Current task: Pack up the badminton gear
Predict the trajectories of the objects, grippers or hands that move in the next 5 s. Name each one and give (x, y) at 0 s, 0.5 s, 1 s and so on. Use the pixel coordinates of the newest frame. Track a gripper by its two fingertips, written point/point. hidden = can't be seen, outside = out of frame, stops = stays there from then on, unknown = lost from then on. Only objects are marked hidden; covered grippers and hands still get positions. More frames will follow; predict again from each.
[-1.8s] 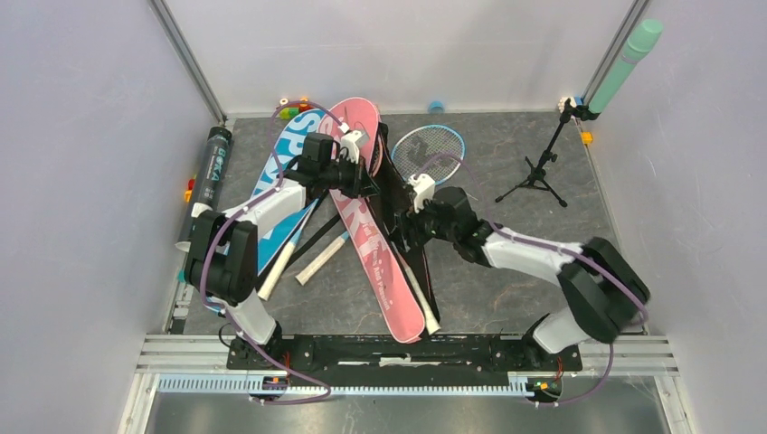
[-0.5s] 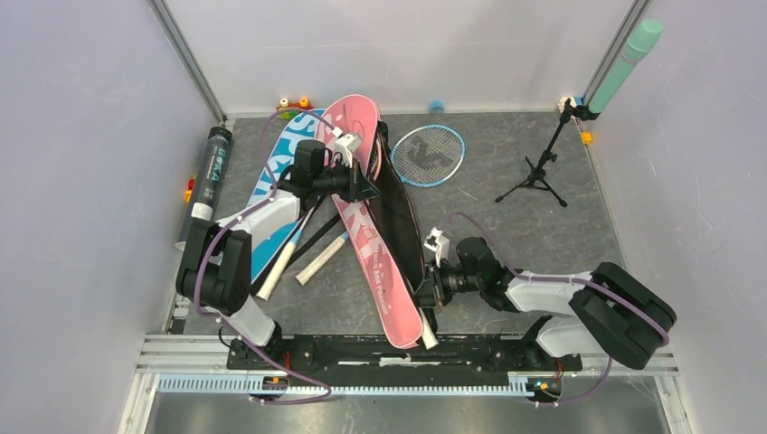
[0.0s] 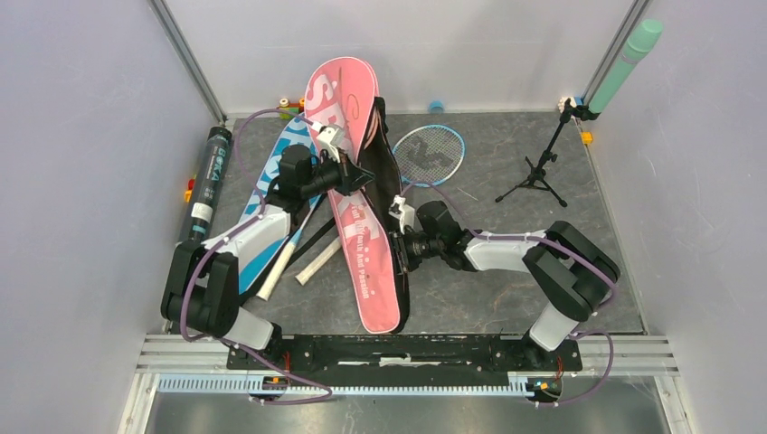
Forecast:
pink racket bag: (362, 192) (390, 223) (391, 225) (370, 196) (387, 210) (393, 213) (389, 206) (389, 205) (391, 205) (406, 211) (410, 215)
pink badminton rackets: (366, 180) (388, 210) (386, 216) (374, 202) (385, 212) (390, 210) (383, 207) (384, 206) (387, 207) (398, 212) (400, 217)
robot's left gripper: (376, 177)/(376, 177) (376, 191)/(376, 191) (372, 199)/(372, 199) (379, 203)/(379, 203) (386, 248)/(411, 262) (366, 168)/(394, 200) (315, 150)/(316, 190) (288, 199)/(289, 232) (292, 211)/(293, 214) (293, 221)/(293, 224) (292, 229)/(292, 232)
robot's right gripper: (379, 270)/(381, 269) (392, 244)/(407, 227) (417, 242)/(433, 229) (419, 187)/(419, 187) (421, 169)/(421, 169) (419, 168)/(419, 168) (416, 163)/(416, 163) (415, 168)/(415, 168) (403, 174)/(414, 155) (375, 223)/(392, 202) (350, 236)/(357, 229)

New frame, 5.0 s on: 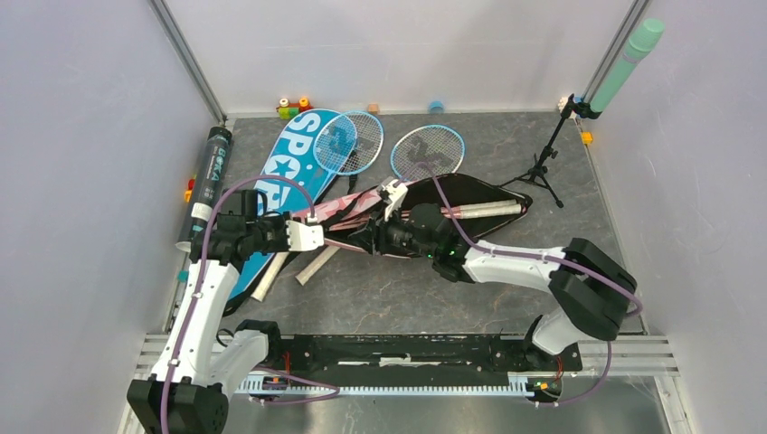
pink racket bag: (410, 215) (410, 215) (409, 216) (410, 220) (415, 227) (424, 237) (420, 234) (419, 233) (429, 238) (420, 234) (413, 230)
pink badminton rackets: (400, 217) (400, 217) (401, 218) (404, 221) (409, 225) (419, 231) (415, 229) (413, 228) (424, 234) (414, 229) (407, 225)
robot's left gripper: (292, 229)/(292, 232) (293, 229)/(294, 232) (295, 229)/(295, 232) (294, 231)/(295, 234) (298, 234)/(299, 237) (319, 237)/(319, 240) (306, 237)/(306, 240) (302, 236)/(302, 239) (317, 237)/(317, 240) (300, 234)/(300, 237) (299, 235)/(299, 238)
robot's right gripper: (350, 236)/(357, 229) (330, 225)/(338, 220) (315, 218)/(325, 212) (304, 224)/(316, 214) (320, 223)/(320, 223) (350, 235)/(350, 235) (333, 239)/(336, 232) (324, 235)/(325, 233) (351, 242)/(351, 242) (387, 243)/(387, 243) (353, 238)/(358, 232)

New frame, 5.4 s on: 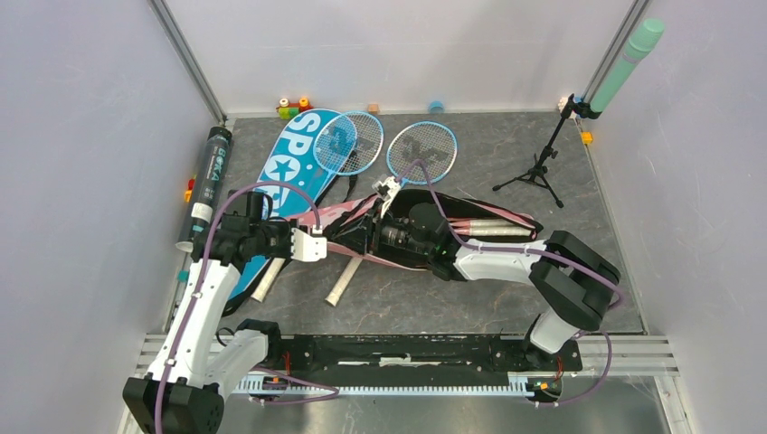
robot's left gripper: (299, 235)/(299, 238) (299, 235)/(299, 238) (299, 239)/(298, 242) (314, 238)/(314, 241) (298, 239)/(298, 242) (296, 238)/(296, 241) (297, 239)/(297, 242) (314, 238)/(314, 241) (292, 238)/(292, 241) stops
robot's right gripper: (335, 238)/(340, 231) (325, 231)/(334, 224) (327, 229)/(327, 229) (355, 240)/(355, 240) (336, 247)/(340, 238) (327, 239)/(334, 230) (335, 232)/(335, 232) (361, 238)/(361, 238) (396, 239)/(398, 238) (332, 243)/(342, 226) (327, 247)/(338, 232)

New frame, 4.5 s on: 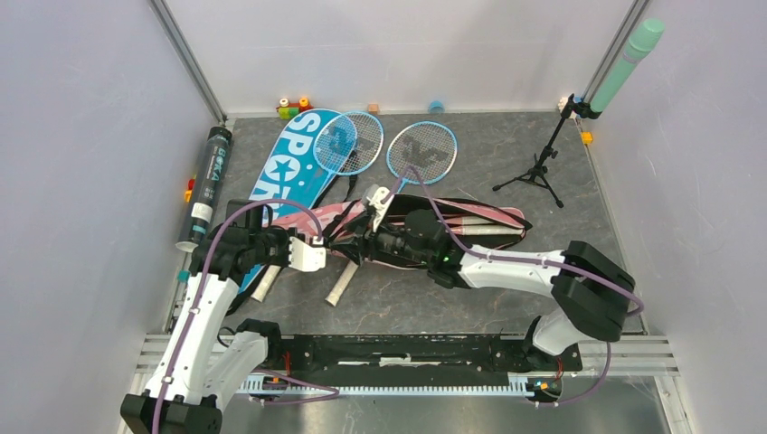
robot's left gripper: (292, 239)/(292, 242) (291, 241)/(291, 244) (292, 240)/(292, 243) (292, 239)/(292, 242) (292, 238)/(292, 242) (307, 240)/(307, 243) (290, 238)/(290, 242) (291, 240)/(291, 243) (291, 239)/(291, 242) (299, 238)/(299, 241) (294, 246)/(294, 249)
robot's right gripper: (332, 243)/(343, 226) (327, 247)/(338, 232) (328, 260)/(340, 243) (330, 257)/(341, 244) (326, 249)/(329, 246) (367, 246)/(367, 246) (420, 249)/(423, 247) (339, 252)/(349, 237) (327, 251)/(334, 241) (348, 242)/(348, 242) (368, 259)/(369, 256)

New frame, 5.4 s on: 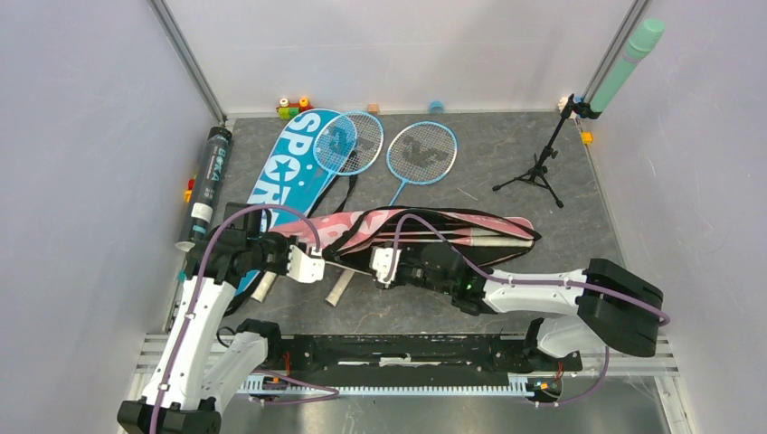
pink racket bag: (401, 239) (402, 238) (403, 237) (402, 237) (401, 237) (402, 237) (405, 235) (406, 229) (410, 223) (407, 223) (401, 221)
robot's left gripper: (297, 248)/(296, 251) (297, 248)/(297, 251) (298, 248)/(298, 251) (297, 246)/(297, 249) (292, 249)/(292, 252) (294, 251)/(294, 254) (305, 243)/(305, 246) (311, 223)/(311, 225) (314, 220)/(313, 223) (298, 223)/(298, 225) (299, 228)/(299, 231)
robot's right gripper: (365, 268)/(370, 249) (357, 266)/(360, 248) (338, 270)/(340, 254) (335, 256)/(335, 254) (331, 255)/(331, 255) (332, 263)/(332, 263) (342, 264)/(342, 264) (351, 250)/(351, 250) (355, 250)/(355, 250) (395, 284)/(395, 284) (363, 279)/(367, 267)

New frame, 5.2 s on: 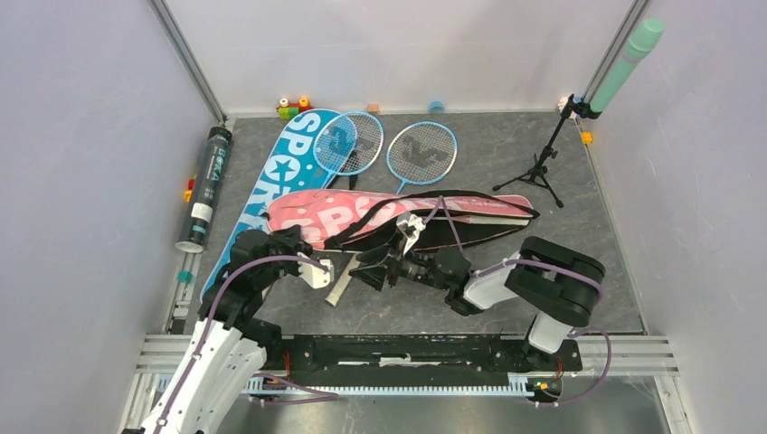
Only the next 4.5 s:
robot's right gripper: (349, 272)/(355, 258) (336, 263)/(342, 255) (333, 254)/(340, 249) (335, 245)/(336, 245) (375, 251)/(375, 251) (394, 245)/(398, 241) (358, 238)/(369, 225) (350, 244)/(361, 232) (349, 251)/(356, 243) (353, 242)/(353, 242)

